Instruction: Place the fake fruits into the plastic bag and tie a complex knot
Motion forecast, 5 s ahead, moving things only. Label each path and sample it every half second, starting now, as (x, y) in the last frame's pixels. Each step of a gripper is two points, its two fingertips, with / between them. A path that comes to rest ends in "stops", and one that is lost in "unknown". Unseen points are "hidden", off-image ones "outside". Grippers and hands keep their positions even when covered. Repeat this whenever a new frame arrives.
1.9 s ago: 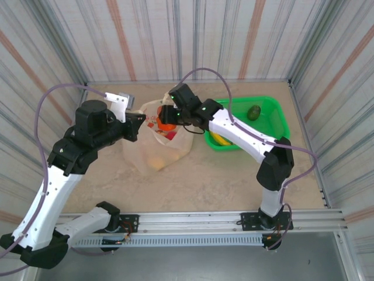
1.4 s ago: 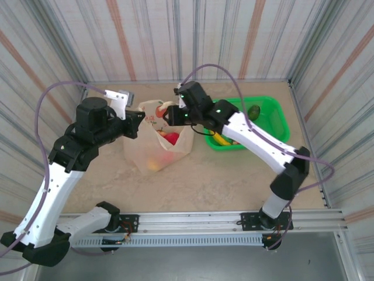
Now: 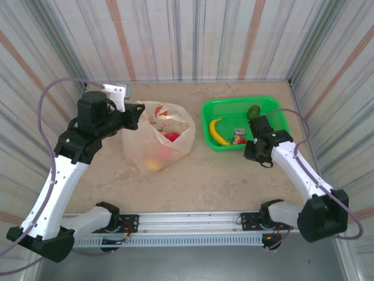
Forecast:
translucent plastic bag: (158, 136) (158, 136) (158, 136) (158, 136) (159, 136) (169, 129) (187, 129) (180, 134) stops
green plastic basket: (245, 123) (240, 102) (241, 94) (242, 91) stops
yellow banana: (217, 133) (214, 105) (217, 93) (219, 88) (219, 88) hidden (219, 88) hidden (219, 88) stops
dark green avocado: (254, 112) hidden hidden (248, 86) (248, 86) hidden hidden hidden (248, 86) stops
red strawberry: (239, 140) (235, 114) hidden (236, 101) (236, 101) hidden hidden hidden (236, 101) hidden hidden
round orange fruit: hidden hidden hidden hidden hidden hidden (188, 145) (180, 158) stops
robot's left gripper: (144, 107)/(144, 107) (149, 111)/(149, 111) (148, 114)/(148, 114) (143, 115)/(143, 115) (142, 114)/(142, 114) (139, 91)/(139, 91) (152, 84)/(152, 84) (167, 97)/(167, 97) (166, 99)/(166, 99) (166, 99)/(166, 99) (153, 99)/(160, 100)
robot's right gripper: (251, 156)/(254, 157) (234, 127)/(253, 132) (215, 114)/(228, 114) (176, 126)/(184, 108) (165, 112)/(168, 106) (192, 82)/(192, 82) (216, 95)/(216, 95) (195, 103)/(206, 96) (166, 113)/(174, 106) (164, 106)/(165, 105) (169, 108)/(169, 108)

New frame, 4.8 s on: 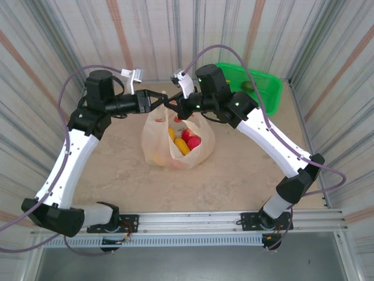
translucent plastic bag: (177, 135) (183, 133) (189, 132) (186, 137) (185, 141) (186, 141) (186, 142) (187, 141) (186, 138) (180, 130) (175, 130)
round orange fruit: (178, 162) (185, 159) (192, 156) (193, 159) (193, 162) (193, 162) (193, 162) (193, 162) (191, 160) (181, 154) (178, 154)
robot's left gripper: (162, 99)/(166, 98) (140, 109)/(151, 115) (157, 108)/(171, 123) (164, 110)/(178, 125) (166, 115)/(178, 127) (172, 115)/(181, 122) (173, 115)/(180, 121) (178, 119)/(181, 122) (180, 121)/(180, 121) (163, 109)/(163, 109) (162, 108)/(162, 108)
robot's right gripper: (165, 104)/(165, 104) (170, 105)/(170, 105) (169, 99)/(169, 99) (166, 109)/(166, 109) (164, 110)/(164, 110) (166, 110)/(166, 110) (176, 107)/(176, 107) (182, 105)/(182, 105) (184, 105)/(188, 103) (212, 112)/(221, 98) (207, 121)/(219, 106)

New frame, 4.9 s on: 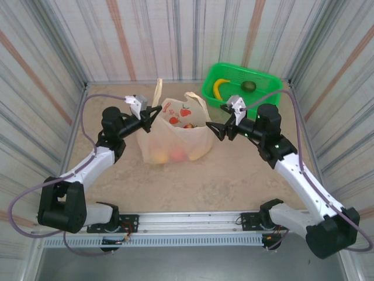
translucent plastic bag: (175, 130) (176, 129) (176, 128) (181, 137) (179, 145) (179, 145) (180, 145) (181, 145) (183, 141) stops
round orange fruit: (178, 154) (178, 154) (178, 154) (179, 161) (170, 166) (170, 166) (170, 166) (170, 166) (178, 162) (184, 161) (184, 163)
robot's left gripper: (161, 108)/(161, 108) (165, 109)/(165, 109) (159, 110)/(159, 110) (150, 105)/(150, 105) (156, 107)/(156, 107) (155, 106)/(155, 106) (156, 107)/(156, 107) (156, 106)/(156, 106) (174, 109)/(174, 109) (175, 119)/(175, 119) (175, 119)/(175, 119)
robot's right gripper: (207, 123)/(220, 107) (196, 97)/(203, 86) (199, 85)/(199, 85) (216, 93)/(216, 93) (200, 124)/(218, 109) (211, 129)/(226, 111) (206, 119)/(214, 106) (207, 115)/(208, 114) (201, 109)/(201, 109) (204, 116)/(205, 114) (205, 121)/(207, 116)

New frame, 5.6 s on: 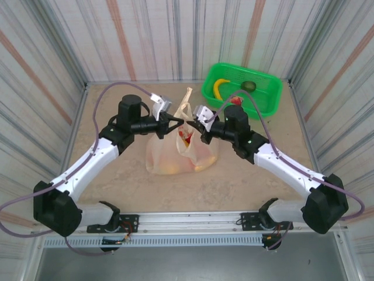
translucent plastic bag: (182, 145) (181, 148) (181, 150) stops
robot's left gripper: (183, 122)/(183, 122) (185, 128)/(185, 128) (185, 127)/(188, 130) (186, 124)/(189, 128) (187, 126)/(188, 126) (187, 124)/(189, 127) (188, 126)/(188, 126) (185, 128)/(185, 128) stops
robot's right gripper: (188, 122)/(188, 122) (191, 122)/(191, 122) (188, 125)/(188, 125) (185, 130)/(185, 130) (186, 129)/(186, 129) (188, 126)/(188, 126) (188, 125)/(188, 125) (199, 125)/(209, 110) (186, 111)/(193, 105) (180, 116)/(185, 115) (186, 116)/(186, 116)

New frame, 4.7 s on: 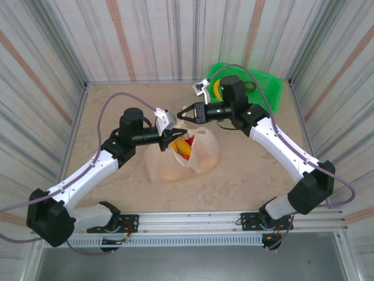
robot's left gripper: (186, 131)/(186, 131) (186, 129)/(186, 129) (185, 128)/(185, 128) (186, 130)/(186, 130) (186, 128)/(186, 128) (186, 128)/(186, 128) (186, 126)/(187, 128) (184, 122)/(185, 125) (184, 122)/(186, 125) (185, 122)/(185, 122) (182, 121)/(187, 127)
robot's right gripper: (178, 116)/(180, 116) (187, 115)/(187, 115) (191, 124)/(191, 124) (192, 126)/(192, 126) (190, 126)/(190, 126) (191, 125)/(191, 125) (188, 127)/(188, 127) (187, 131)/(187, 131) (178, 139)/(179, 138) (173, 154)/(179, 142) (177, 153)/(182, 139)

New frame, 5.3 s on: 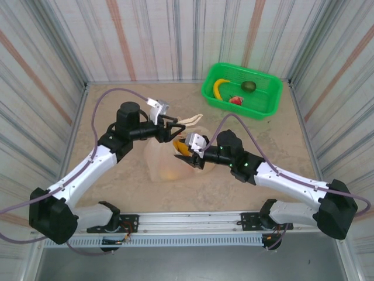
robot's left gripper: (177, 122)/(184, 128) (182, 126)/(184, 127) (182, 125)/(183, 126) (183, 128)/(184, 129) (179, 125)/(180, 126) (179, 123)/(180, 124) (178, 121)/(182, 126) (179, 121)/(184, 127) (184, 130)/(185, 132) (184, 130)/(184, 130) (187, 132)/(187, 132)
robot's right gripper: (176, 155)/(180, 142) (180, 153)/(184, 138) (194, 116)/(206, 106) (188, 112)/(190, 111) (195, 111)/(195, 111) (183, 143)/(183, 143) (180, 140)/(181, 139) (180, 138)/(181, 137) (178, 140)/(179, 139) (181, 149)/(191, 131) (196, 137)/(202, 121)

